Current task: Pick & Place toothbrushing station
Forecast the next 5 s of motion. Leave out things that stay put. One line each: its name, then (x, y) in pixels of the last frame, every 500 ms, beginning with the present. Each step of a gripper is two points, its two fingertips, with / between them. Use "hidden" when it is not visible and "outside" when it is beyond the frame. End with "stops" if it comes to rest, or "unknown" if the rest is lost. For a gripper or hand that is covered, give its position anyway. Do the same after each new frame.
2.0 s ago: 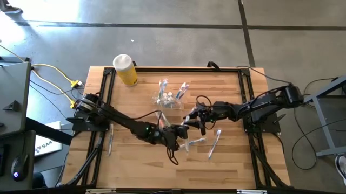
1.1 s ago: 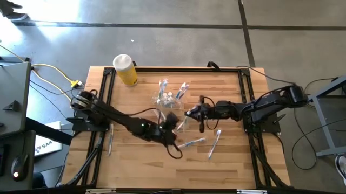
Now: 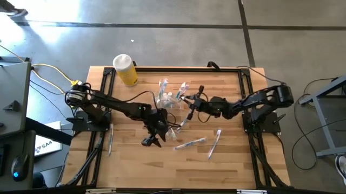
wrapped blue and white toothbrush: (111, 139) (111, 139) (111, 139) (111, 139) (111, 139) (111, 139) (124, 135) (140, 130) (157, 125) (171, 124) (177, 124)
robot's left gripper: (165, 142)/(161, 148) (165, 146)/(161, 151) (157, 132)/(156, 138) (129, 123)/(135, 127) (110, 137)/(117, 139) (105, 143)/(112, 145) (106, 144)/(112, 145) (117, 140)/(118, 140) (149, 127)/(149, 128) (168, 125)/(168, 125) (174, 122)/(174, 122)
robot's right gripper: (180, 97)/(180, 96) (177, 96)/(177, 95) (177, 100)/(179, 94) (180, 101)/(186, 92) (186, 97)/(194, 90) (187, 99)/(195, 92) (186, 101)/(195, 93) (185, 107)/(192, 99) (178, 120)/(183, 110) (175, 129)/(178, 117) (175, 132)/(176, 122)

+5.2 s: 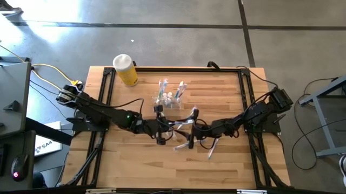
wrapped blue and white toothbrush: (178, 123) (182, 126) (192, 110) (189, 100) (186, 99) (185, 99) (185, 99) (185, 99) (185, 101) stops
robot's left gripper: (175, 122)/(175, 122) (175, 121)/(175, 123) (170, 111)/(171, 120) (169, 111)/(170, 120) (169, 112)/(169, 120) (168, 113)/(169, 121) (165, 112)/(166, 121) (159, 110)/(160, 118) (156, 112)/(157, 120) (156, 120)/(160, 125) (155, 121)/(161, 121)
robot's right gripper: (175, 130)/(176, 121) (176, 126)/(176, 125) (188, 109)/(188, 108) (184, 97)/(184, 96) (181, 97)/(181, 97) (184, 98)/(184, 98) (184, 100)/(185, 98) (184, 98)/(188, 93) (188, 108)/(191, 102) (188, 113)/(190, 106) (188, 116)/(190, 109)

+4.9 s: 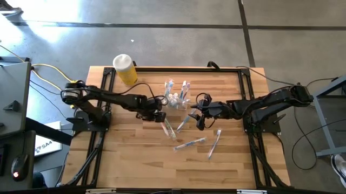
wrapped red toothbrush: (161, 123) (161, 123) (161, 123) (157, 124) (153, 123) (151, 114) (150, 106) (152, 98) (161, 92) (159, 93) (164, 95)
robot's left gripper: (154, 120)/(161, 121) (157, 123)/(164, 122) (153, 124)/(160, 123) (150, 124)/(157, 122) (149, 126)/(149, 126) (148, 130)/(148, 131) (149, 110)/(149, 110) (160, 91)/(160, 91) (162, 87)/(162, 87) (160, 91)/(160, 91) (163, 95)/(163, 96)
robot's right gripper: (188, 114)/(190, 108) (192, 124)/(193, 117) (195, 130)/(195, 123) (196, 134)/(196, 127) (197, 135)/(197, 128) (197, 134)/(197, 127) (195, 134)/(195, 127) (192, 130)/(193, 123) (191, 125)/(192, 118) stops

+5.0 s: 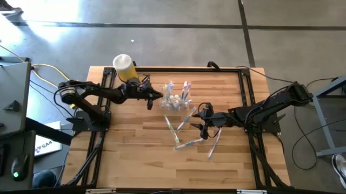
wrapped green toothbrush: (172, 130) (172, 130) (172, 130) (172, 130) (172, 130) (172, 130) (172, 130) (172, 130) (172, 130) (172, 122) (172, 113)
robot's left gripper: (163, 95)/(163, 96) (164, 96)/(164, 97) (163, 90)/(164, 95) (161, 93)/(161, 98) (159, 96)/(160, 103) (166, 122)/(163, 129) (174, 131)/(170, 135) (175, 129)/(171, 134) (175, 128)/(171, 133) (171, 130)/(170, 131) (169, 132)/(169, 132)

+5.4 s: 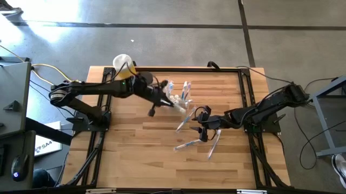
wrapped green toothbrush: (172, 106) (170, 100) (168, 95) (167, 93) (167, 94) stops
robot's left gripper: (174, 106)/(174, 106) (166, 92)/(166, 92) (166, 89)/(166, 89) (168, 92)/(168, 92) (166, 92)/(166, 92) (166, 95)/(166, 96) (166, 97)/(166, 98) (166, 98)/(165, 99) (166, 97)/(165, 100) (166, 93)/(165, 97) (162, 85)/(161, 91)
robot's right gripper: (191, 127)/(192, 120) (190, 128)/(191, 121) (189, 128)/(190, 121) (189, 128)/(190, 121) (189, 129)/(190, 121) (188, 129)/(189, 121) (188, 129)/(189, 121) (188, 128)/(189, 121) (188, 128)/(189, 121) (188, 129)/(189, 121) (193, 136)/(193, 128)

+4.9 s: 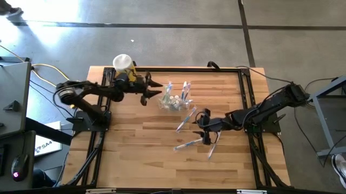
wrapped blue toothbrush: (190, 144) (190, 144) (190, 144) (190, 141) (188, 135) (182, 131) (179, 127) (179, 128) (180, 127) stops
robot's left gripper: (163, 87)/(162, 92) (163, 96)/(161, 101) (164, 108)/(161, 114) (164, 109)/(161, 115) (165, 115)/(162, 120) (171, 122)/(169, 126) (177, 127)/(176, 130) (180, 130)/(179, 133) (180, 130)/(180, 131) (180, 131)/(180, 131) (179, 119)/(179, 119)
robot's right gripper: (192, 131)/(192, 124) (197, 141)/(197, 134) (196, 146)/(195, 140) (195, 141)/(195, 141) (193, 133)/(193, 133) (187, 127)/(187, 127) (184, 123)/(184, 123) (184, 122)/(184, 122) (183, 123)/(183, 123) (190, 126)/(190, 126) (195, 137)/(195, 137)

